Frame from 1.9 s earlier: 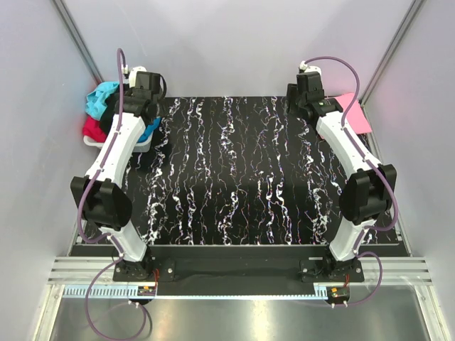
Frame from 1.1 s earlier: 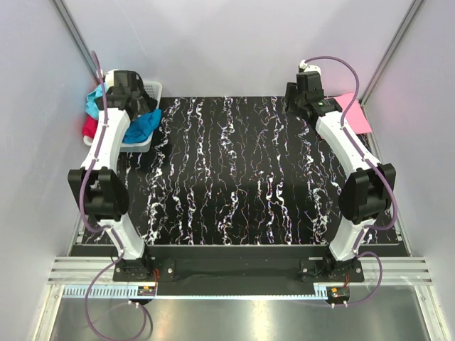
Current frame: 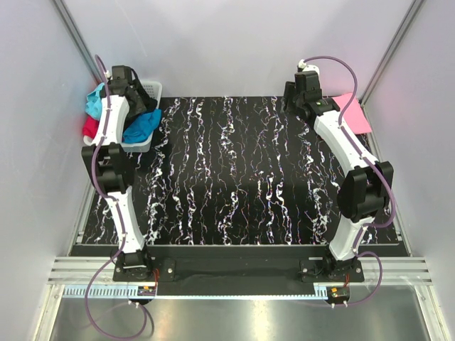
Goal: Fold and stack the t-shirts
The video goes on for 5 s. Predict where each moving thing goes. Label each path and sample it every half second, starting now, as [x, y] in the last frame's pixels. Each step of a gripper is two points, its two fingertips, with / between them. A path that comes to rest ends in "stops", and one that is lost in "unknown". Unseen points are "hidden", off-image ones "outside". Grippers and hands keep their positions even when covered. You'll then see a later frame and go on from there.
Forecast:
black t-shirt with blue star print: [128, 112] [128, 112] [128, 110] [128, 111] [129, 108] [134, 98] [184, 103] [229, 140] [242, 160] [250, 173] [250, 173]
left gripper: [150, 106]/[136, 114] [146, 107]/[139, 111] [145, 99]/[140, 103] [144, 103]/[139, 106] [144, 99]/[140, 102] [147, 81]/[143, 83] [188, 86]/[184, 89] [249, 123]/[244, 125] [212, 124]/[202, 125] [191, 125]/[175, 126] [210, 136]/[192, 137]
right gripper: [284, 111]/[299, 115] [284, 111]/[298, 115] [283, 113]/[297, 117] [282, 115]/[297, 119] [281, 116]/[296, 120] [278, 119]/[294, 124] [279, 121]/[294, 126] [287, 106]/[302, 112] [290, 106]/[305, 111] [291, 115]/[306, 121] [279, 145]/[298, 150]

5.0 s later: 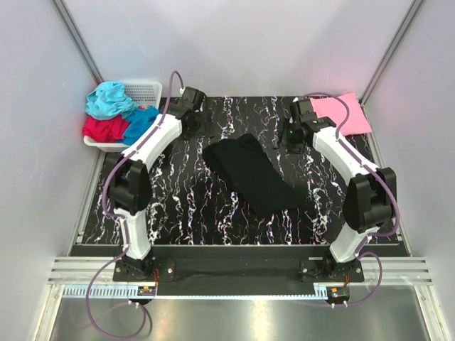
black t-shirt with blue star print: [250, 173] [250, 173] [250, 173] [251, 173] [199, 135] [203, 141] [219, 145] [217, 152] [213, 161] [208, 178] [204, 179]
left gripper: [211, 136]/[193, 138] [212, 137]/[193, 140] [211, 147]/[196, 150] [210, 139]/[204, 140] [186, 94]/[181, 95] [216, 104]/[211, 105] [242, 108]/[237, 109] [222, 111]/[216, 113] [196, 115]/[191, 116] [193, 128]/[180, 131] [211, 131]/[196, 136]
right gripper: [278, 146]/[297, 152] [271, 144]/[291, 149] [270, 130]/[289, 136] [271, 130]/[290, 136] [270, 139]/[289, 144] [271, 140]/[290, 145] [279, 134]/[297, 141] [288, 130]/[305, 137] [297, 125]/[312, 134] [295, 121]/[311, 130] [266, 139]/[284, 144]

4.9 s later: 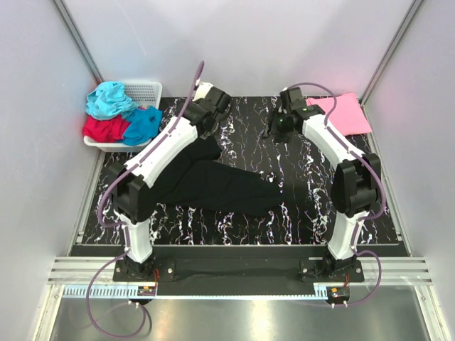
black t-shirt with blue star print: [204, 180] [204, 178] [204, 178] [204, 178] [204, 178] [204, 178] [205, 178] [206, 178] [205, 176] [209, 165] [214, 152]
left gripper: [215, 134]/[201, 139] [198, 124]/[181, 129] [206, 128]/[187, 134] [211, 127]/[191, 136] [210, 125]/[189, 135] [204, 127]/[189, 135] [202, 129]/[190, 135] [205, 129]/[197, 133] [194, 125]/[188, 127] [187, 116]/[182, 118] [183, 106]/[179, 108]
right gripper: [266, 136]/[284, 142] [266, 144]/[284, 149] [259, 152]/[277, 156] [256, 167]/[273, 170] [255, 172]/[273, 175] [255, 170]/[274, 171] [259, 176]/[276, 177] [259, 185]/[275, 184] [260, 185]/[269, 185] [274, 169]/[280, 169] [292, 149]/[297, 150]

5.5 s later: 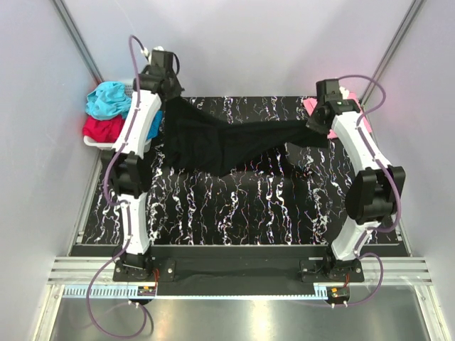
black t-shirt with blue star print: [220, 138] [216, 125] [214, 122] [217, 134] [219, 145] [220, 153] stops
left gripper: [179, 96]/[175, 97] [161, 75]/[157, 77] [156, 67]/[152, 71] [170, 81]/[166, 84] [185, 95]/[180, 97] [194, 104]/[189, 105] [195, 105]/[190, 106] [195, 105]/[190, 107] stops
right gripper: [311, 126]/[316, 129] [327, 122]/[331, 125] [328, 120]/[333, 124] [308, 125]/[317, 128] [287, 130]/[300, 132] [275, 132]/[290, 134] [275, 130]/[291, 132] [276, 125]/[292, 126] [277, 109]/[294, 110] [267, 128]/[286, 128] [275, 123]/[289, 126]

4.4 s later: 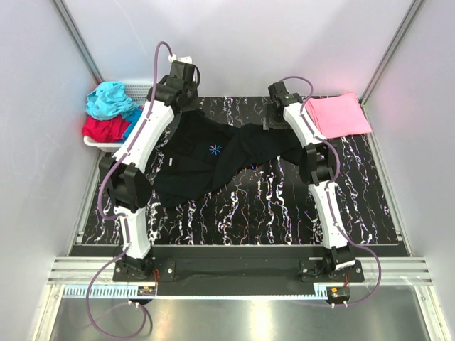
black t-shirt with blue star print: [220, 153] [220, 153] [221, 152] [223, 150] [222, 160] [231, 167] stops
right gripper: [266, 129]/[285, 129] [274, 124]/[289, 127] [278, 117]/[288, 119] [281, 109]/[287, 110] [289, 180]/[303, 179] [276, 160]/[299, 163] [283, 162]/[300, 164] [300, 159]/[312, 163] [310, 157]/[321, 161] [316, 155]/[327, 161] [319, 156]/[328, 161]

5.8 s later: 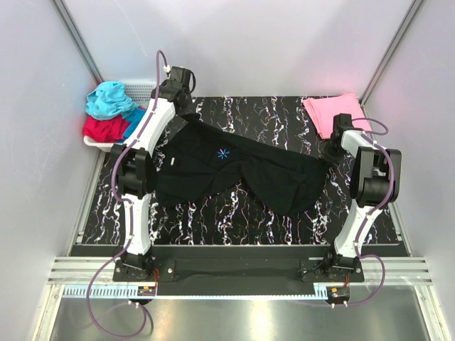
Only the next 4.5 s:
left gripper: [190, 113]/[185, 114] [196, 125]/[186, 127] [210, 150]/[188, 155] [203, 149]/[182, 155] [194, 154]/[174, 161] [191, 156]/[172, 164] [189, 152]/[174, 160] [187, 148]/[174, 155] [185, 143]/[172, 150] [183, 139]/[170, 145]

